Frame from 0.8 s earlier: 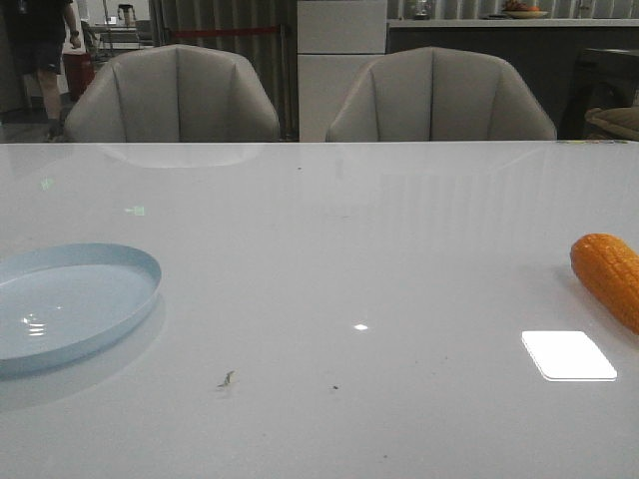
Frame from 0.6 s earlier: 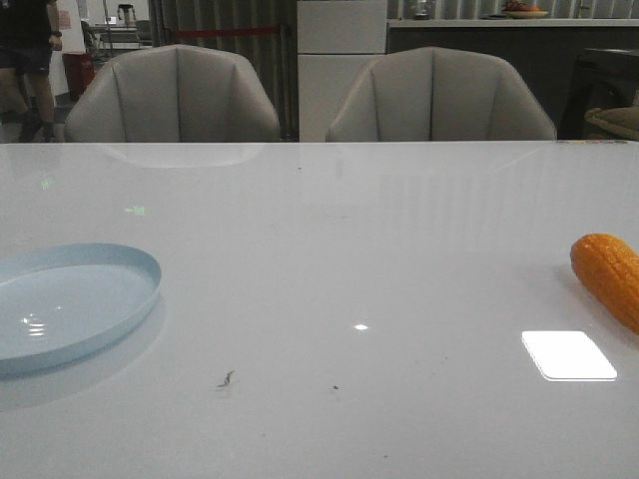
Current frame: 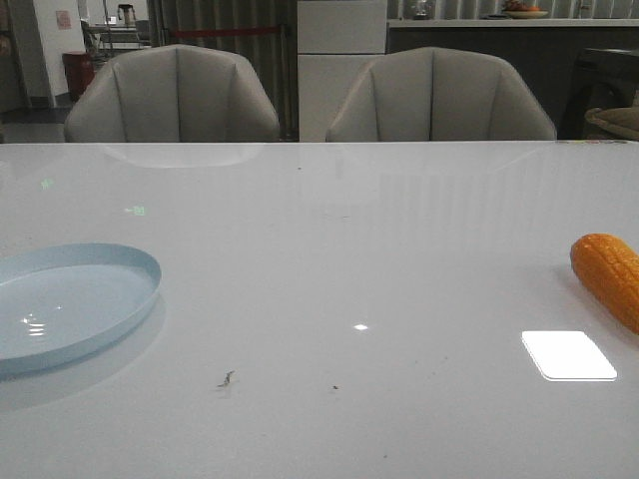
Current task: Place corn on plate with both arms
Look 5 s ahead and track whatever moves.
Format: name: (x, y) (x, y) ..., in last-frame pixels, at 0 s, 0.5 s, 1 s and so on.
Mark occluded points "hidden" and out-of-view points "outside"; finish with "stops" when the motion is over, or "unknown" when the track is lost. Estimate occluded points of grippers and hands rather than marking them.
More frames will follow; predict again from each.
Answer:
light blue plate: (48, 307) (48, 307) (48, 307) (48, 307) (48, 307) (48, 307) (48, 307) (48, 307) (48, 307) (40, 305) (48, 281)

